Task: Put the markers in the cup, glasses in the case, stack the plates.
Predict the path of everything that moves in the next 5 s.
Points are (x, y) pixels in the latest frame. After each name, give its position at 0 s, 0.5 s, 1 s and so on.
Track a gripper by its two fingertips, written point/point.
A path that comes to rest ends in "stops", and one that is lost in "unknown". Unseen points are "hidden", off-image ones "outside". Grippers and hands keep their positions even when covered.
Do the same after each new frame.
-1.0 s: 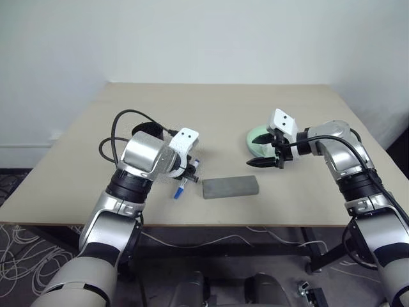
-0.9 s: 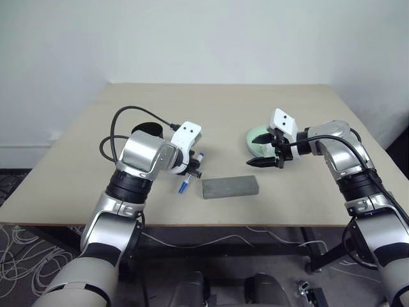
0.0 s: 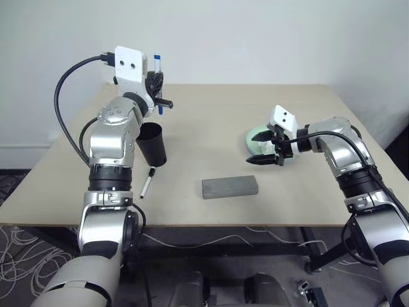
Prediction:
blue-capped white marker: (159, 85) (154, 104) (150, 122) (150, 129) (157, 142) (157, 145) (155, 144) (153, 143) hidden hidden (153, 143)
left gripper: (155, 72)/(161, 73) (150, 91)/(157, 92) (145, 111)/(152, 111) (145, 118)/(152, 119) (135, 121)/(160, 122) (135, 115)/(164, 117) (139, 105)/(167, 108) (143, 95)/(169, 99) (175, 113)/(197, 123) (173, 146)/(194, 155) (155, 165)/(179, 172)

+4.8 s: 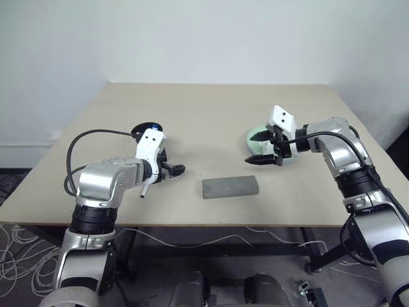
black-capped white marker: (148, 182) (148, 182) (147, 182) (147, 182) (162, 181) (168, 157) (165, 119) (142, 105) (139, 112) hidden hidden
left gripper: (162, 161)/(185, 168) (144, 172)/(169, 177) (146, 173)/(161, 176) (147, 173)/(152, 175) (164, 171)/(169, 173) (170, 146)/(176, 148) (166, 106)/(172, 108) (140, 91)/(146, 92) (135, 98)/(141, 99) (132, 107)/(149, 108) (136, 112)/(162, 114)

